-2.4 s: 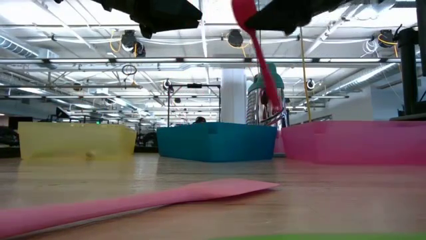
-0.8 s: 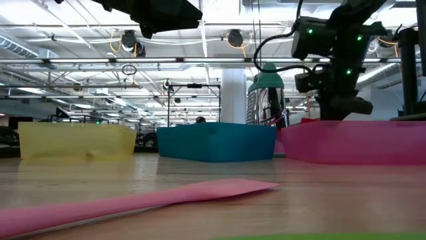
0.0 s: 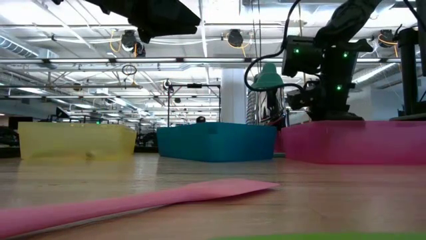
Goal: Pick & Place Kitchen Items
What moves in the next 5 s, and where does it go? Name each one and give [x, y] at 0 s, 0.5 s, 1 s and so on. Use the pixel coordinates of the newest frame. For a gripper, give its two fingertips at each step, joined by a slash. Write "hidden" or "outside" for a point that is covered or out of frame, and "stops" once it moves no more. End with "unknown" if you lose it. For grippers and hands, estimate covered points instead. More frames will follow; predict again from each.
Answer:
robot's left gripper: [197, 28]/[199, 21] [195, 32]/[198, 25] [190, 46]/[192, 38] [182, 48]/[183, 38] [171, 39]/[170, 25] [161, 30]/[157, 12] [153, 22]/[147, 2] [145, 53]/[140, 38] [25, 140]/[32, 138] outside outside
robot's right gripper: [319, 149]/[316, 145] [317, 135]/[313, 128] [292, 75]/[290, 74] [294, 34]/[284, 39] [294, 42]/[278, 48] [301, 33]/[279, 50] [298, 32]/[272, 54] [305, 16]/[274, 44] [303, 21]/[272, 45] [305, 25]/[273, 48] [304, 25]/[273, 47]

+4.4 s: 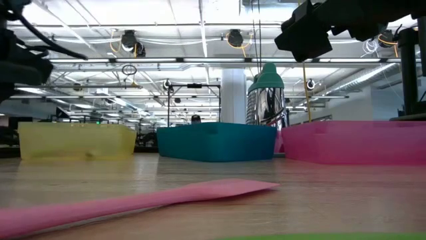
robot's right gripper: [305, 25]/[273, 48] [304, 25]/[273, 48] [304, 24]/[273, 47] [303, 24]/[272, 46] [302, 22]/[271, 45] [303, 24]/[272, 46] [307, 32]/[274, 52] [314, 47]/[279, 60] [317, 46]/[282, 57] [318, 48]/[283, 59] [319, 50]/[283, 61]

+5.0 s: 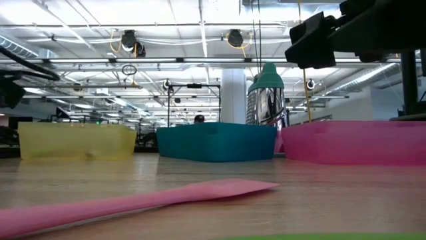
robot's right gripper: [319, 50]/[283, 61] [321, 57]/[285, 65] [322, 59]/[285, 66] [323, 62]/[286, 68] [322, 61]/[285, 67] [322, 61]/[285, 67] [323, 61]/[286, 67] [323, 61]/[285, 67] [322, 59]/[285, 66] stops

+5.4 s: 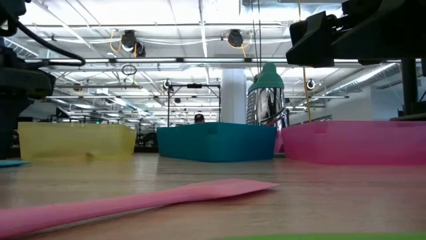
teal spatula: [7, 163] [7, 163] [5, 163] [1, 163] [2, 161] [17, 144] [88, 88] [159, 31] [211, 24] [226, 31] [231, 36]
robot's left gripper: outside outside outside outside outside outside [89, 98]/[89, 97] outside outside outside outside
robot's right gripper: [321, 57]/[284, 63] [321, 58]/[284, 63] [321, 57]/[284, 63] [321, 58]/[284, 63] [321, 58]/[284, 63] [321, 58]/[284, 63] [281, 36]/[258, 46] [227, 14]/[224, 30] [222, 10]/[221, 25] [220, 16]/[221, 28] [220, 24]/[220, 25]

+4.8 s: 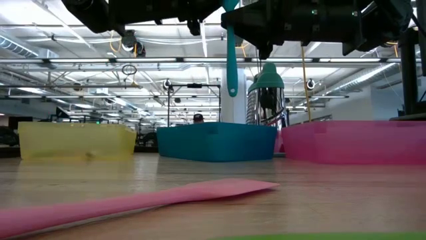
teal spatula: [231, 35] [238, 37] [254, 40] [308, 67] [339, 100] [346, 125] hidden hidden hidden hidden hidden
robot's left gripper: outside outside [235, 14]/[237, 4] [235, 21]/[237, 11] [234, 27]/[236, 17] [234, 34]/[235, 23] [233, 35]/[235, 25] [231, 41]/[232, 30] [223, 51]/[222, 35] [213, 46]/[208, 26] [211, 52]/[208, 35]
robot's right gripper: [220, 20]/[220, 26] [220, 24]/[220, 25] [240, 29]/[240, 30] [296, 65]/[296, 65] [324, 96]/[324, 95] [338, 132]/[338, 131] [343, 152]/[342, 150] [338, 150]/[335, 146] [305, 106]/[304, 107] [287, 40]/[280, 51] [319, 2]/[295, 24]

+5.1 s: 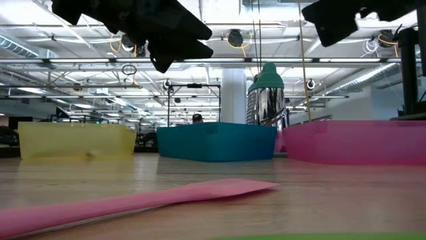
green spatula: [359, 238] [359, 238] [359, 238] [357, 237] [346, 234] [330, 229] [331, 227] [342, 170] [348, 80] [359, 84] [370, 94]
robot's left gripper: [211, 52]/[208, 35] [209, 56]/[207, 38] [209, 56]/[208, 37] [209, 56]/[208, 37] [209, 57]/[208, 38] [209, 58]/[209, 40] [209, 59]/[209, 41] [209, 58]/[208, 41] [209, 59]/[208, 41] [209, 59]/[207, 43] [207, 63]/[205, 47]
robot's right gripper: outside/[299, 19] outside outside outside outside outside outside outside [395, 59]/[393, 60] [386, 74]/[385, 75] [412, 89]/[411, 89]

